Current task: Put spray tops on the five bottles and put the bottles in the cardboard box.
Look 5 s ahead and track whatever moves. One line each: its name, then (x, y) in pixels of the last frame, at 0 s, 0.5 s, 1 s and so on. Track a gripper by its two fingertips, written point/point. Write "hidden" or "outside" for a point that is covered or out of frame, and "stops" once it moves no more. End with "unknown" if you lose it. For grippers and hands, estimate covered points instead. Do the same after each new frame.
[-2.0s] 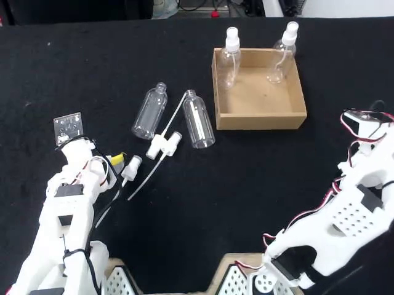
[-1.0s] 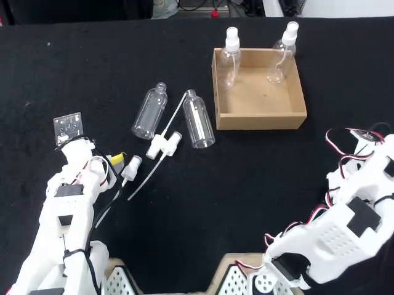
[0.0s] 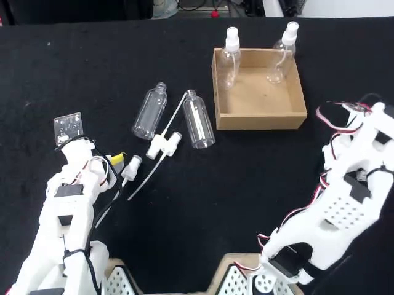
right gripper: (331, 176)/(357, 187) (334, 172)/(360, 183) (328, 167)/(355, 176) (331, 152)/(356, 157) (325, 163)/(351, 171) (323, 168)/(350, 177) (324, 169)/(351, 177) (324, 171)/(350, 180) stops

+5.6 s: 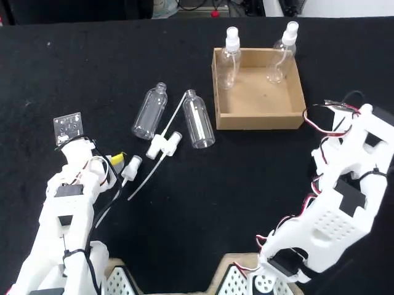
right gripper: (321, 170)/(346, 179) (322, 167)/(347, 175) (320, 173)/(345, 181) (319, 173)/(344, 183) (318, 176)/(343, 186) (320, 175)/(345, 185) (322, 174)/(348, 184) (323, 174)/(349, 184) (325, 173)/(349, 183) (325, 173)/(346, 182) (337, 150)/(356, 159)

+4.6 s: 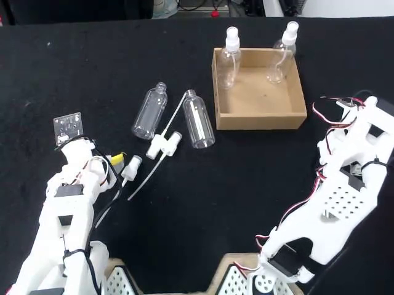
left gripper: (91, 160)/(123, 154) (91, 160)/(123, 154) (91, 160)/(123, 154) (91, 160)/(123, 154) (91, 160)/(123, 154) (91, 160)/(123, 154) (91, 160)/(123, 154) (91, 160)/(123, 154) (97, 161)/(128, 158) (105, 163)/(136, 165) (114, 164)/(142, 169)
right gripper: (325, 173)/(345, 181) (337, 149)/(357, 158) (330, 153)/(352, 161) (296, 173)/(318, 179) (296, 176)/(318, 182) (297, 179)/(318, 185) (295, 177)/(317, 183) (291, 167)/(314, 171) (265, 165)/(289, 165) (227, 168)/(248, 162) (196, 170)/(216, 160)

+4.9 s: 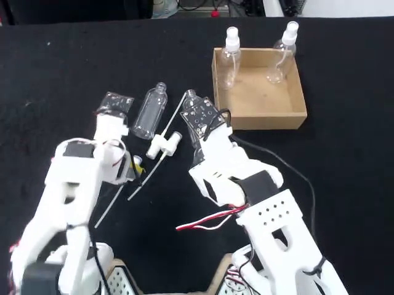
clear plastic bottle: (205, 165) (206, 165) (206, 166) (206, 166) (206, 166) (185, 170) (155, 169) (143, 173) (143, 178) stops
white spray top with tube: (124, 181) (122, 176) (122, 172) (124, 173) (109, 160) (85, 129) (65, 129) (63, 125) (81, 123) (91, 125) (90, 126)
left gripper: (113, 165)/(142, 170) (118, 162)/(139, 168) (122, 160)/(138, 167) (124, 159)/(140, 166) (111, 146)/(128, 152) (77, 119)/(101, 118) (51, 117)/(77, 112) (46, 114)/(71, 106) (65, 114)/(90, 105) (77, 117)/(101, 108) (76, 118)/(101, 109)
right gripper: (196, 170)/(215, 160) (196, 171)/(216, 160) (196, 171)/(216, 160) (196, 171)/(216, 160) (196, 170)/(216, 160) (176, 178)/(195, 163) (148, 180)/(164, 160) (137, 185)/(151, 164) (136, 189)/(150, 168) stops

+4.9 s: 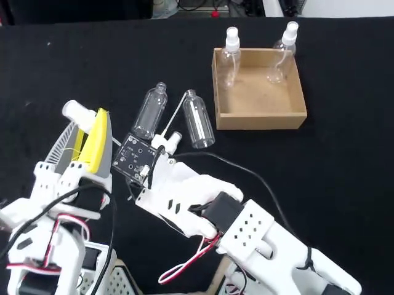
clear plastic bottle: (143, 178) (143, 178) (143, 175) (140, 176) (142, 177) (142, 177) (142, 177) (142, 177) (160, 165) (241, 119) (258, 89)
white spray top with tube: (92, 125) (86, 127) (88, 127) (100, 128) (110, 132) (111, 135) (112, 138) (114, 142) hidden (263, 95) (261, 74)
left gripper: (78, 117)/(102, 109) (71, 119)/(95, 109) (75, 119)/(98, 109) (87, 121)/(111, 112) (96, 122)/(123, 117) (97, 124)/(123, 120) (95, 124)/(123, 119) (93, 123)/(130, 122) (67, 122)/(109, 119) (75, 139)/(109, 133) (82, 141)/(114, 135)
right gripper: (136, 189)/(150, 168) (136, 189)/(150, 168) (135, 186)/(150, 165) (134, 186)/(148, 165) (135, 187)/(149, 167) (135, 187)/(149, 167) (135, 187)/(149, 167) (135, 187)/(149, 167) (151, 175)/(168, 156) (227, 122)/(253, 115) (243, 88)/(270, 86)

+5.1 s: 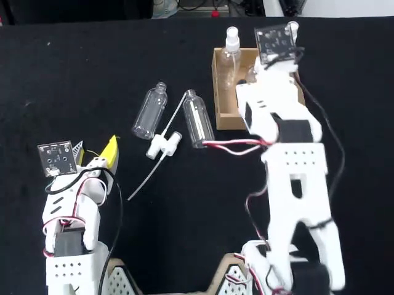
clear plastic bottle: (257, 84) (250, 84) hidden hidden hidden hidden hidden hidden (231, 93) stops
white spray top with tube: (260, 69) (251, 69) (244, 70) hidden hidden hidden hidden hidden (234, 74) stops
right gripper: (243, 83)/(269, 81) (236, 84)/(261, 82) (231, 85)/(254, 82) (228, 89)/(250, 86) (227, 90)/(249, 87) (223, 92)/(245, 88) (220, 93)/(249, 88) (222, 96)/(261, 90) (217, 108)/(255, 99) (176, 128)/(209, 109) (161, 121)/(192, 103)

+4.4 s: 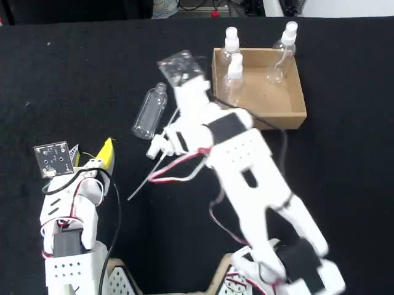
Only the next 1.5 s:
right gripper: (179, 130)/(212, 111) (164, 123)/(195, 104) (149, 116)/(178, 97) (135, 109)/(161, 90)

